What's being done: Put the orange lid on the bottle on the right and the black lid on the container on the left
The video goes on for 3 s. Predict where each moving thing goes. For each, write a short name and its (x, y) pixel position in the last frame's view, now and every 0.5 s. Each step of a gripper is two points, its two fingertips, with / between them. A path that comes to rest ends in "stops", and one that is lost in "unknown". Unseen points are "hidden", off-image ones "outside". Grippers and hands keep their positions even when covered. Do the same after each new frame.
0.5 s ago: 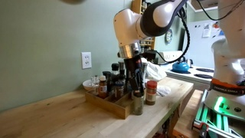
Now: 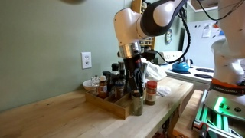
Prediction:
gripper: (140, 91)/(138, 96) (140, 91)/(137, 96) (142, 92)/(140, 97) (140, 93)/(136, 97) (140, 93)/(136, 98) (142, 90)/(136, 97) (143, 76)/(137, 81)

